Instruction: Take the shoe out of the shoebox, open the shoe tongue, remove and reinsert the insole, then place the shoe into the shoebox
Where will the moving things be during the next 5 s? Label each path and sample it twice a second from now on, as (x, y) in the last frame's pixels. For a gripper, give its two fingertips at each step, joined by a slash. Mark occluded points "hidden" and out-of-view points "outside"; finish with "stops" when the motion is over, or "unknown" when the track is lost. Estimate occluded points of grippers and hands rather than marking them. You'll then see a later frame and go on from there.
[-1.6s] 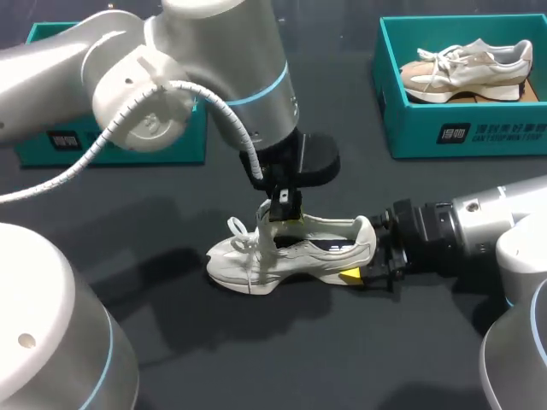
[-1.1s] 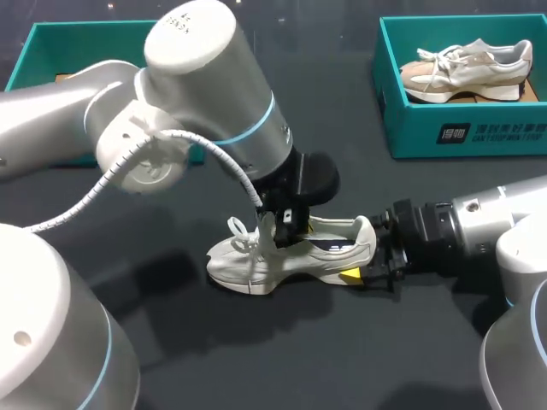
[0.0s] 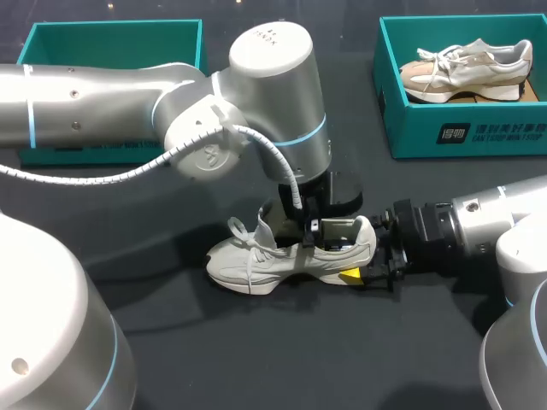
black and blue insole: (292, 256) (292, 258) (293, 258) (293, 255) (292, 251) (292, 246) (296, 238) (309, 230) (311, 227) (315, 232) (315, 232)
robot's left gripper: (318, 253)/(318, 253) (312, 251)/(310, 267) (312, 251)/(311, 273) (310, 258)/(311, 265) (308, 248)/(308, 249) (300, 240)/(300, 241) (305, 229)/(305, 230) (325, 224)/(325, 225) (333, 215)/(334, 222) (331, 212)/(335, 234) (332, 213)/(335, 238)

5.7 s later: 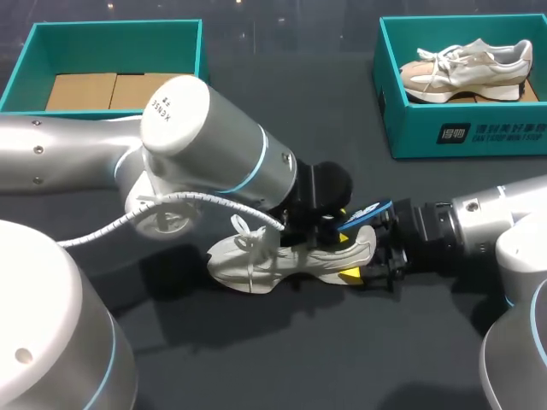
black and blue insole: (315, 232) (316, 229) (329, 219) (339, 201) (346, 181) (347, 153) (327, 134) (308, 111) (289, 99) (268, 105) (255, 110)
robot's left gripper: (340, 218)/(342, 239) (344, 224)/(345, 227) (356, 216)/(356, 218) (379, 196)/(379, 198) (374, 189)/(375, 191) (377, 144)/(377, 146) (343, 123)/(344, 125) (335, 94)/(336, 97) (304, 89)/(305, 91) (282, 79)/(283, 81) (260, 94)/(260, 95)

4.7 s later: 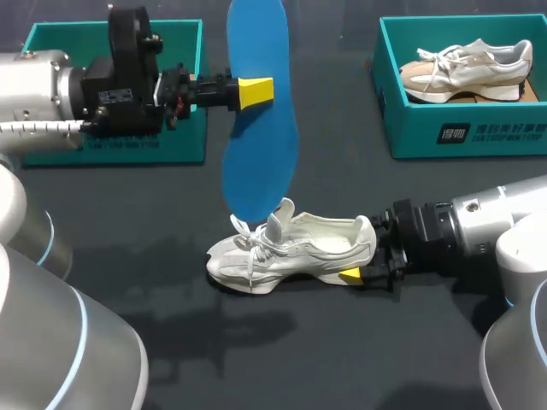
black and blue insole: (260, 108) (251, 112) stops
robot's left gripper: (271, 87)/(272, 88) (259, 93)/(259, 95) stops
robot's right gripper: (341, 276)/(337, 241) (341, 276)/(337, 241) (348, 277)/(345, 239) (375, 287)/(373, 249) (389, 276)/(391, 240) (385, 260)/(392, 223) (379, 257)/(387, 217) (373, 254)/(382, 212) (355, 237)/(363, 196) (346, 236)/(354, 196) (330, 236)/(337, 197)

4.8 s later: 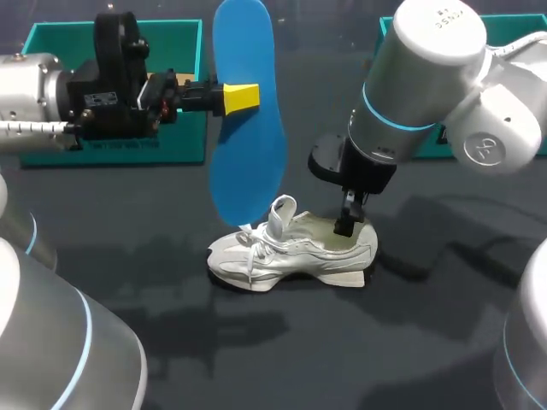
white sneaker: (292, 250) (292, 250) (292, 250) (292, 250) (291, 248) (301, 238) (303, 237) (295, 239) (290, 233) (298, 235) (306, 237)
robot's right gripper: (337, 236)/(344, 197) (320, 238)/(326, 201) (313, 245)/(318, 211) (311, 239)/(313, 228) (311, 236)/(311, 234) (322, 231)/(323, 230) (325, 231)/(326, 230) (310, 241)/(312, 240) (303, 234)/(305, 234) (318, 240)/(320, 240) (322, 244)/(324, 244)

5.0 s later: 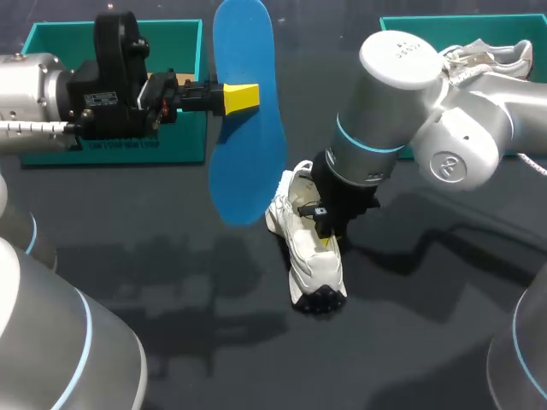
black and blue insole: (248, 114) (248, 114) (248, 114) (248, 114) (251, 117) (256, 121) (261, 129) (271, 148) (280, 166) (285, 169) (297, 167)
robot's left gripper: (258, 92)/(258, 94) (258, 92)/(258, 94) (258, 92)/(258, 94) (258, 92)/(258, 94) (260, 92)/(260, 94) (263, 108)/(263, 112) (271, 137)/(271, 141) (279, 155)/(279, 159) (288, 179)/(288, 182) (295, 184)/(295, 187) (310, 183)/(310, 185)
robot's right gripper: (322, 244)/(324, 244) (314, 245)/(329, 244) (314, 228)/(355, 229) (314, 197)/(351, 201) (329, 189)/(361, 198) (342, 165)/(360, 182) (343, 146)/(356, 169) (347, 144)/(356, 169) (347, 130)/(351, 163) (339, 128)/(343, 157) (321, 139)/(327, 165)

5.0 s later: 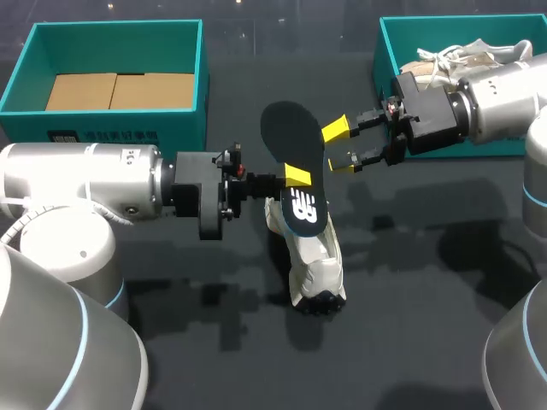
black and blue insole: (297, 167) (303, 163) (304, 164) (304, 166) (309, 169) (310, 180) (310, 187) stops
robot's left gripper: (310, 183)/(310, 185) (318, 180)/(317, 182) (321, 180)/(320, 182) (321, 185)/(321, 187) (297, 155)/(293, 186) (263, 138)/(257, 182) (265, 105)/(246, 150) (284, 87)/(247, 129) (309, 81)/(259, 112) (334, 85)/(276, 104) (343, 91)/(285, 101)
robot's right gripper: (321, 139)/(327, 165) (303, 138)/(306, 160) (302, 148)/(304, 160) (303, 154)/(303, 156) (310, 166)/(311, 168) (311, 173)/(311, 175) stops

